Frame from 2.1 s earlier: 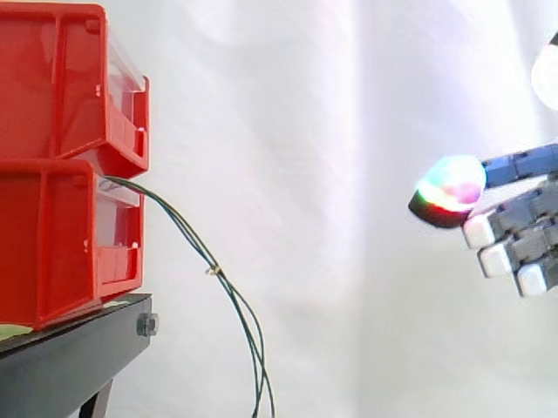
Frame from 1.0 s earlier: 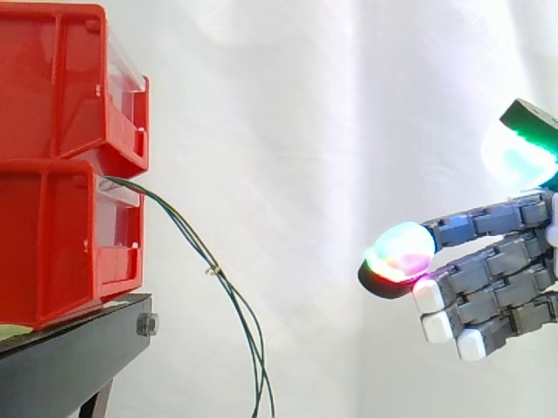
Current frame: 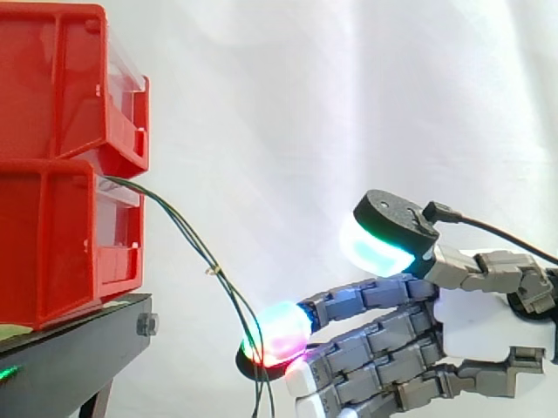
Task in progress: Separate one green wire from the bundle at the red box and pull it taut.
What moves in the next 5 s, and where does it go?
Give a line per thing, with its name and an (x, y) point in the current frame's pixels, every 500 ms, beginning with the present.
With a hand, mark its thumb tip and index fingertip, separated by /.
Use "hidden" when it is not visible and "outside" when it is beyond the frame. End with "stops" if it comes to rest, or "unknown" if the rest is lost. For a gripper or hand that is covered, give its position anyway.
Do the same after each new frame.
thin green wire: (218, 272) (218, 272) (237, 269) (255, 265) (232, 268) (235, 268) (244, 270) (250, 260) (251, 261) (255, 262) (272, 260)
green wire with tape tag: (215, 270) (215, 270) (234, 265) (251, 260) (229, 266) (231, 266) (238, 263) (246, 259) (246, 260) (249, 258) (260, 249)
thin green wire: (220, 270) (220, 270) (236, 262) (252, 257) (235, 272) (236, 270) (241, 264) (250, 259) (251, 259) (253, 258) (262, 249)
five-fingered robot hand: (342, 233)/(245, 348) (319, 240)/(205, 364) (282, 233)/(166, 360) (271, 205)/(158, 323) (272, 241)/(173, 349) (273, 234)/(187, 334) (267, 216)/(195, 301) (262, 213)/(195, 284) (275, 243)/(214, 301) (281, 259)/(225, 308) (259, 223)/(209, 273)

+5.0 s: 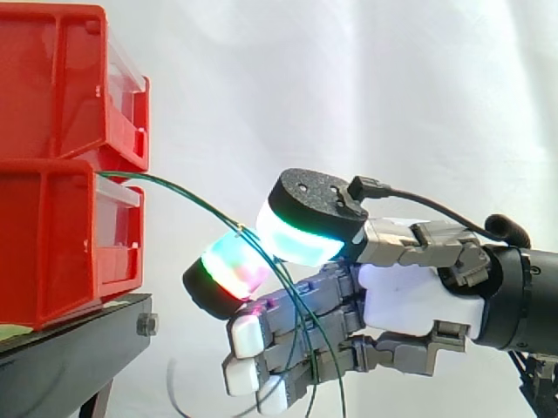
thin green wire: (272, 260) (272, 256) (276, 252) (286, 245) (295, 240) (298, 242) (325, 241) (379, 203) (412, 183) (420, 187) (420, 188)
green wire with tape tag: (260, 249) (254, 255) (254, 254) (254, 255) (244, 259) (247, 255) (253, 251) (265, 244) (278, 239) (285, 239) (287, 240)
thin green wire: (262, 249) (255, 255) (255, 254) (255, 255) (246, 259) (248, 256) (256, 253) (267, 246) (280, 237) (289, 234) (292, 233)
five-fingered robot hand: (259, 223)/(209, 273) (276, 267)/(208, 277) (271, 257)/(223, 279) (280, 255)/(229, 269) (269, 205)/(240, 266) (269, 203)/(242, 263) (309, 218)/(282, 273) (389, 180)/(363, 236) (441, 166)/(413, 215) (453, 172)/(424, 218) (453, 173)/(424, 219)

